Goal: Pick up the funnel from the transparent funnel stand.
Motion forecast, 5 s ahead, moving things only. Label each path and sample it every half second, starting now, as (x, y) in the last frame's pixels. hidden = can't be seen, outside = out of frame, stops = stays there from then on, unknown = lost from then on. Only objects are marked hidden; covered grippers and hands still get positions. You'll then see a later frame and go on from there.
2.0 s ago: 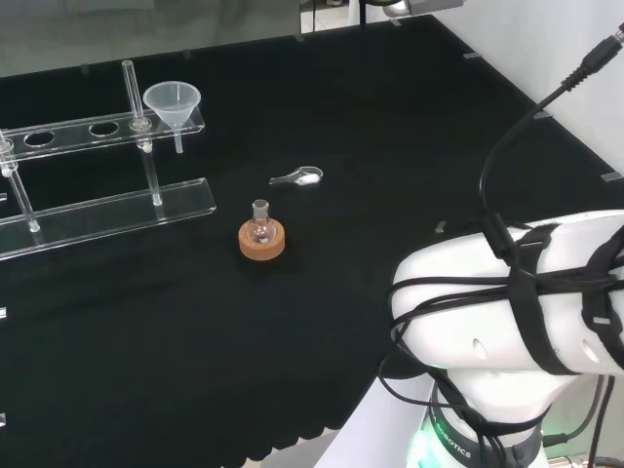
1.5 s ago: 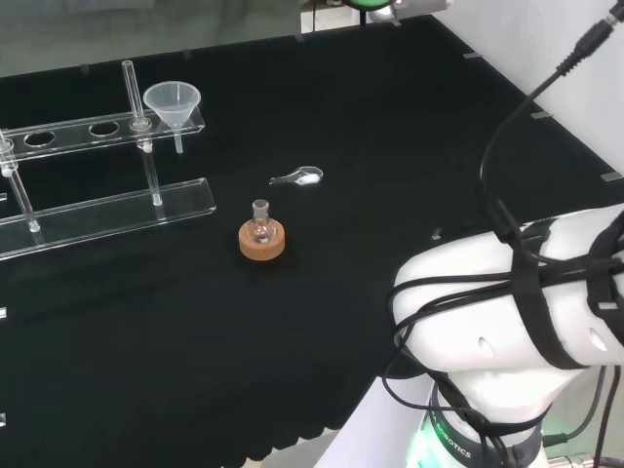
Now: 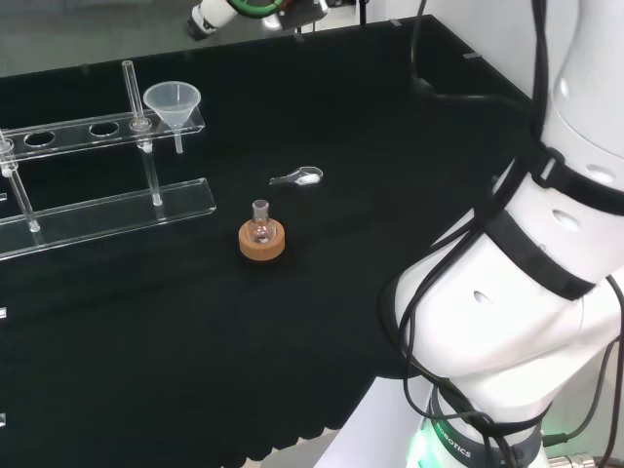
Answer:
robot's hand: outside (178, 9) (160, 42) (156, 61) (158, 64) (157, 76) (159, 81) (162, 90) (160, 95) (163, 97) (165, 101)

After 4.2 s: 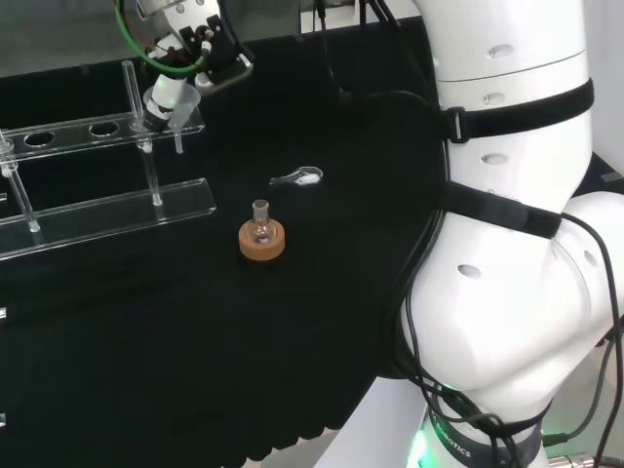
robot's hand: (161, 94) (163, 100) (168, 104) (166, 97) (175, 99) (184, 102) (183, 89) (161, 74) (153, 82) (163, 98) (163, 101)

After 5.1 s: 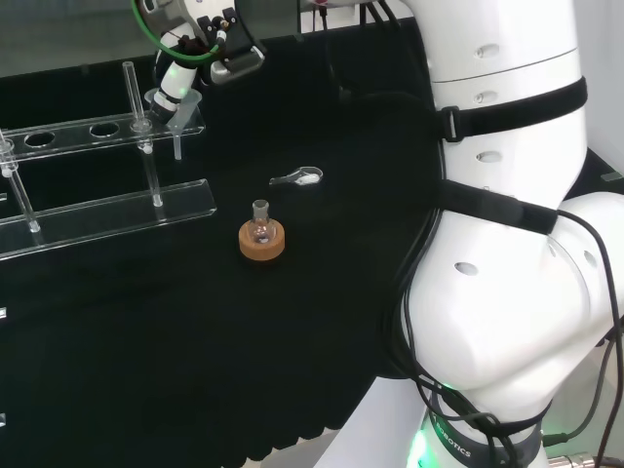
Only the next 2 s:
translucent plastic funnel: (175, 113) (175, 113) (177, 109) (180, 101) (182, 97)
robot's hand: (161, 100) (159, 101) (164, 110) (176, 115) (175, 93)

